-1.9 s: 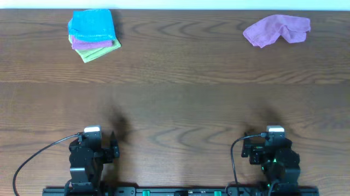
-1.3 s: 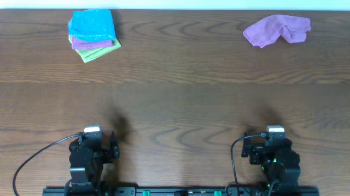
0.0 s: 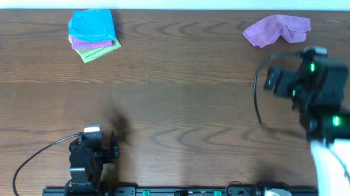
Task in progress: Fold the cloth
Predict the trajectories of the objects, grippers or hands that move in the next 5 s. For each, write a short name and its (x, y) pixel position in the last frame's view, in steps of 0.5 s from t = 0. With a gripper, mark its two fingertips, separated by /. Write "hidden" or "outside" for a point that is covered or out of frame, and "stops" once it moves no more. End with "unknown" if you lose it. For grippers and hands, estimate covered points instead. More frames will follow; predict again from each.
purple cloth: (277, 30) (277, 30) (277, 30) (277, 30) (277, 30) (277, 29) (276, 30) (265, 36) (230, 62) (176, 103) (167, 96)
robot's right gripper: (270, 66)/(303, 74) (269, 30)/(297, 39) (263, 19)/(288, 28) (269, 16)/(287, 28) (262, 27)/(279, 39) (263, 25)/(278, 35) (268, 34)/(268, 34) (262, 30)/(262, 30) (226, 52)/(226, 52) (175, 94)/(175, 94) (177, 76)/(181, 73)

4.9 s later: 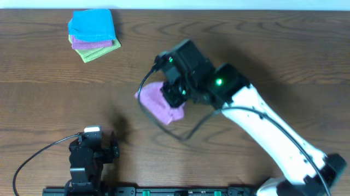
purple cloth: (162, 101) (186, 73) (186, 73) (186, 73) (184, 75) (171, 86) (159, 96) (165, 95) (168, 94) stops
robot's left gripper: (87, 134)/(113, 132) (89, 133)/(115, 133) (98, 126)/(123, 127) (107, 102)/(131, 100) (126, 104)/(143, 95) (129, 102)/(145, 94) (122, 93)/(139, 84) (121, 93)/(137, 83) (119, 87)/(136, 79) stops
robot's right gripper: (165, 90)/(165, 90) (222, 58)/(248, 60) (198, 76)/(221, 75) (192, 84)/(211, 83) (188, 83)/(204, 82) (185, 87)/(187, 87) (150, 112)/(153, 111) (166, 93)/(180, 90) (182, 79)/(198, 77) (188, 94)/(203, 91) (191, 91)/(207, 82)

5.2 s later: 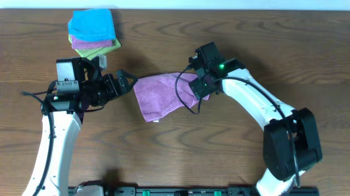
purple cloth: (168, 94) (168, 94) (171, 90) (175, 82) (176, 81) (176, 81) (180, 81) stops
robot's left gripper: (119, 87)/(136, 79) (119, 87)/(136, 79) (119, 87)/(136, 79) (119, 87)/(136, 79) (118, 87)/(135, 79) (118, 87)/(135, 79) (118, 87)/(135, 79) (118, 87)/(135, 79) (126, 92)/(144, 81) (132, 108)/(145, 88) (149, 112)/(162, 93)
robot's right gripper: (194, 91)/(210, 82) (193, 96)/(206, 88) (199, 71)/(199, 71) (201, 71)/(218, 60) (193, 77)/(210, 68) (191, 85)/(205, 77) (207, 82)/(207, 82) (223, 97)/(228, 95) (212, 79)/(233, 80) (223, 67)/(242, 75) (222, 68)/(240, 75)

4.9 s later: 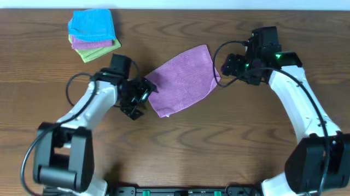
purple cloth: (181, 81) (181, 81) (181, 81) (181, 80) (180, 80) (180, 80) (180, 80) (179, 78) (179, 71) (183, 60) (189, 44)
robot's left gripper: (146, 111)/(159, 92) (158, 114)/(172, 96) (162, 116)/(173, 99) (167, 112)/(168, 112) (168, 110)/(168, 109) (169, 110)/(169, 110) (169, 111)/(170, 111) (167, 109)/(167, 109) (160, 70)/(160, 70) (153, 51)/(153, 50) (150, 27)/(151, 26)
robot's right gripper: (222, 68)/(240, 75) (222, 68)/(239, 75) (222, 68)/(239, 75) (222, 72)/(238, 78) (214, 80)/(229, 86) (208, 80)/(221, 87) (208, 77)/(218, 83) (211, 78)/(211, 78) (215, 53)/(215, 53) (221, 37)/(221, 37) (222, 14)/(222, 14)

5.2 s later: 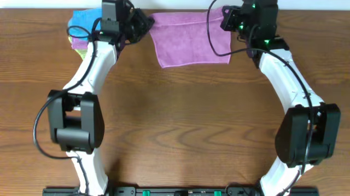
purple cloth: (190, 38) (189, 35) (190, 51) (190, 68) (193, 81) (196, 94) (197, 94) (196, 91) (196, 87) (196, 84) (197, 84)
robot's left gripper: (153, 20)/(153, 20) (156, 22)/(156, 21) (153, 44)/(154, 44) (159, 70)/(160, 69) (165, 93)/(166, 93) (169, 116)/(169, 116) (165, 124)/(166, 124) (170, 105)/(170, 105) (169, 87)/(169, 87) (168, 77)/(169, 77) (168, 76)/(168, 76)
robot's right gripper: (225, 9)/(225, 9) (225, 14)/(225, 14) (226, 34)/(226, 34) (222, 60)/(222, 60) (225, 77)/(225, 77) (225, 108)/(225, 108) (226, 123)/(226, 123) (228, 102)/(228, 102) (231, 86)/(231, 86) (230, 80)/(230, 80) (229, 76)/(229, 76)

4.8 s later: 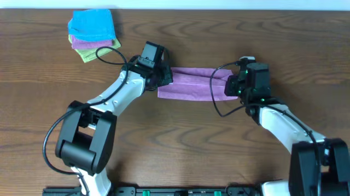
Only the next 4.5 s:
robot's left gripper: (168, 77)/(169, 77) (168, 75)/(169, 75) (169, 75)/(169, 75) (166, 78)/(169, 77) (157, 80)/(171, 78) (149, 75)/(165, 72) (162, 64)/(163, 64) (170, 74)/(170, 74) (170, 80)/(171, 80) (170, 80)/(171, 80)
robot's right gripper: (230, 77)/(230, 77) (229, 77)/(229, 77) (229, 75)/(229, 75) (226, 79)/(234, 79) (224, 82)/(237, 83) (226, 81)/(244, 83) (223, 83)/(241, 91) (224, 91)/(238, 105) (223, 95)/(236, 108) (221, 85)/(231, 97)

